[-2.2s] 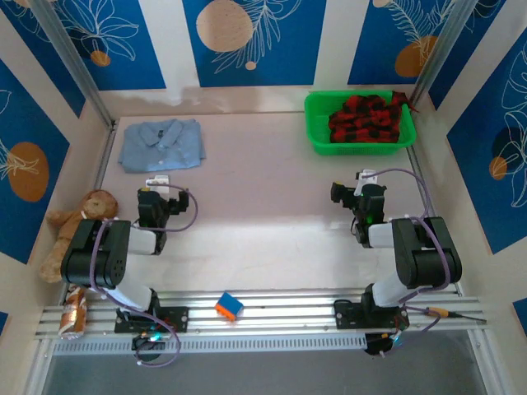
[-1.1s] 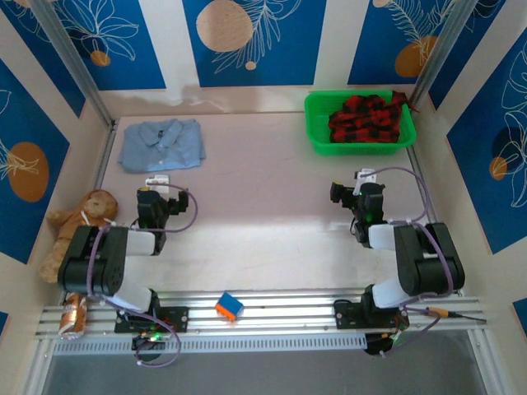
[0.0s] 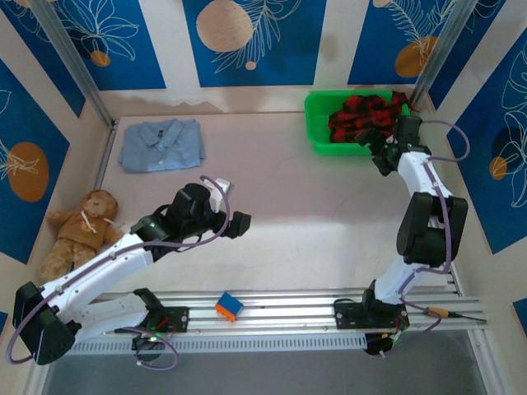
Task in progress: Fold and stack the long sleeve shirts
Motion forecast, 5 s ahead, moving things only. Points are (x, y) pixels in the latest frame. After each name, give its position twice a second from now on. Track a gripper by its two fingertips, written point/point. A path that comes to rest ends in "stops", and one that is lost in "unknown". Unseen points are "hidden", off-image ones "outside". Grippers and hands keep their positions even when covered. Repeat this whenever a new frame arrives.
red and black plaid shirt: (368, 119) (368, 119) (368, 119) (331, 96) (285, 66) (243, 185) (258, 206) (258, 206) (259, 202) (260, 187) (247, 181)
robot's left gripper: (222, 204)/(248, 216) (209, 208)/(236, 219) (190, 210)/(220, 218) (170, 209)/(202, 213) (145, 166)/(184, 167) (136, 177)/(175, 178) (189, 229)/(219, 234) (233, 262)/(255, 276) (246, 275)/(248, 276) (221, 202)/(221, 202) (183, 144)/(183, 144)
robot's right gripper: (359, 141)/(375, 161) (351, 115)/(376, 125) (353, 128)/(366, 132) (339, 76)/(340, 76) outside (265, 90)/(266, 91) (281, 169)/(302, 172) (296, 217)/(318, 220) (295, 215)/(316, 219) (294, 212)/(314, 217) (279, 210)/(298, 212)

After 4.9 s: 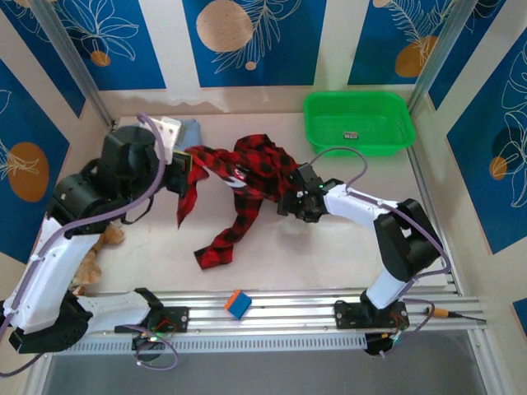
red and black plaid shirt: (247, 183) (244, 173) (242, 162) (239, 152) (244, 160) (249, 168) (263, 175) (271, 177) (270, 177) (270, 174) (263, 183)
robot's left gripper: (187, 156)/(187, 157) (183, 119)/(184, 119) (177, 108)/(177, 108) (157, 76)/(191, 81) (197, 213)/(226, 218) (225, 237)/(242, 239) (281, 230)/(292, 233) (220, 195)/(239, 193) (223, 188)/(242, 188) (229, 182)/(230, 182) (204, 148)/(204, 148)
robot's right gripper: (283, 211)/(303, 215) (248, 213)/(266, 205) (231, 181)/(237, 177) (254, 89)/(255, 89) (265, 109)/(266, 109) (270, 130)/(284, 131) (299, 174)/(319, 176) (283, 216)/(302, 217) (291, 220)/(308, 220) (305, 221)/(306, 221) (318, 219)/(318, 219)

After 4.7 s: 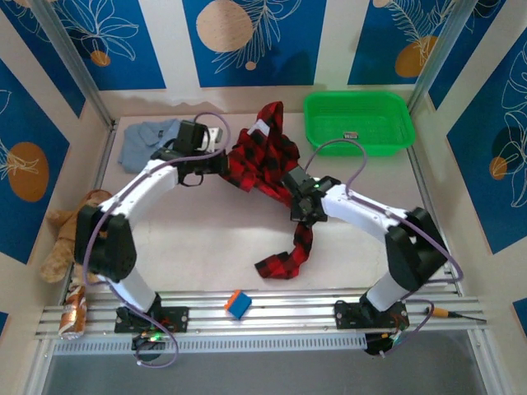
red and black plaid shirt: (270, 173) (259, 189) (259, 190) (259, 191) (259, 192) (248, 197) (237, 202) (232, 202) (237, 194) (241, 185) (238, 174)
robot's left gripper: (225, 163)/(226, 163) (194, 150)/(194, 149) (168, 123)/(186, 116) (186, 209)/(207, 203) (209, 221)/(219, 218) (186, 196)/(186, 196) (169, 229)/(170, 228) (169, 232)/(170, 232) (168, 232)/(168, 232) (155, 220)/(155, 220) (168, 218)/(168, 218)
robot's right gripper: (307, 214)/(308, 214) (321, 225)/(321, 225) (311, 234)/(320, 234) (318, 217)/(336, 221) (313, 239)/(329, 243) (297, 229)/(313, 232) (275, 181)/(290, 182) (244, 188)/(257, 186) (248, 185)/(248, 185) (290, 130)/(291, 130) (292, 110)/(293, 110)

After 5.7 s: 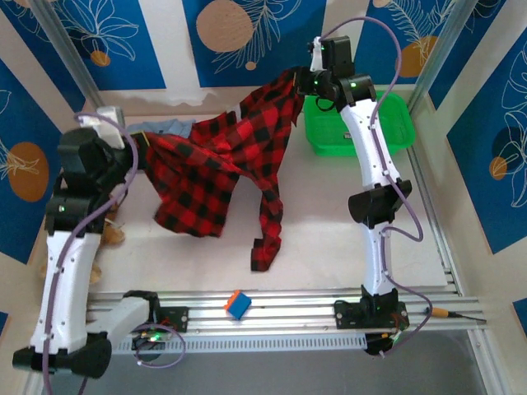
red and black plaid shirt: (231, 158) (241, 161) (237, 182) (236, 187) (236, 187) (242, 189) (250, 194) (250, 194) (251, 195) stops
robot's left gripper: (140, 134)/(141, 134) (148, 164)/(149, 164) (153, 237)/(180, 224) (186, 188)/(200, 183) (183, 194)/(192, 190) (176, 210)/(179, 208) (161, 215)/(176, 205) (174, 230)/(185, 222) (181, 233)/(182, 232) (182, 243)/(183, 242) (168, 246)/(185, 233)
robot's right gripper: (298, 80)/(298, 80) (301, 87)/(301, 88) (287, 159)/(308, 161) (262, 240)/(282, 236) (271, 241)/(272, 241) (332, 246)/(332, 247) (349, 224)/(368, 233) (314, 193)/(330, 196) (317, 186)/(319, 186) (331, 185)/(331, 185) (331, 176)/(345, 181)

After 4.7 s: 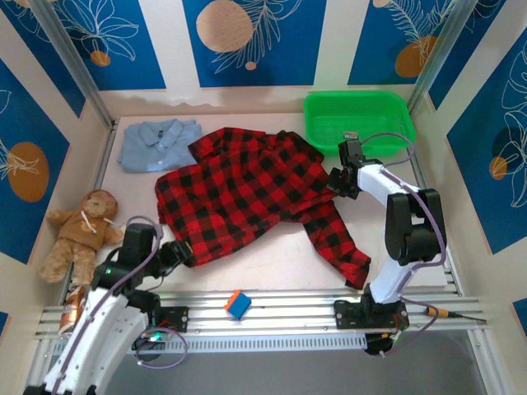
red and black plaid shirt: (253, 198) (253, 198) (252, 195) (252, 192) (251, 190) (251, 190) (251, 190) (251, 190) (251, 191) (248, 191) (246, 190)
robot's left gripper: (180, 258)/(189, 251) (186, 210)/(197, 204) (187, 199)/(194, 195) (177, 168)/(187, 164) (148, 161)/(171, 149) (164, 237)/(181, 222) (162, 239)/(172, 228) (168, 230)/(168, 230) (168, 233)/(168, 233) (167, 240)/(167, 240) (165, 245)/(165, 245)
robot's right gripper: (335, 188)/(337, 189) (307, 156)/(318, 158) (284, 171)/(290, 172) (283, 165)/(293, 172) (277, 162)/(294, 170) (303, 192)/(326, 196) (313, 203)/(336, 209) (327, 223)/(343, 230) (334, 230)/(339, 232) (342, 214)/(342, 214) (352, 205)/(352, 205)

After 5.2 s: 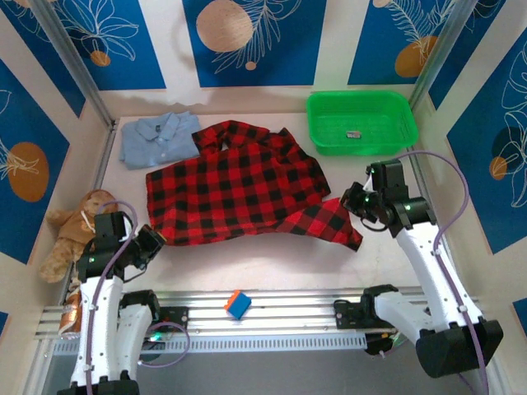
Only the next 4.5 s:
robot's left gripper: (162, 242)/(162, 241) (160, 240)/(160, 240) (159, 239)/(159, 239) (156, 224)/(157, 223) (155, 214)/(155, 214) (142, 205)/(159, 193) (157, 213)/(177, 198) (174, 218)/(191, 204) (172, 219)/(190, 205) (169, 229)/(188, 215)
robot's right gripper: (345, 199)/(345, 199) (329, 177)/(330, 177) (325, 166)/(326, 166) (323, 162)/(323, 162) (322, 164)/(322, 164) (307, 158)/(315, 158) (289, 168)/(308, 167) (300, 204)/(317, 211) (310, 215)/(315, 218) (323, 228)/(323, 228)

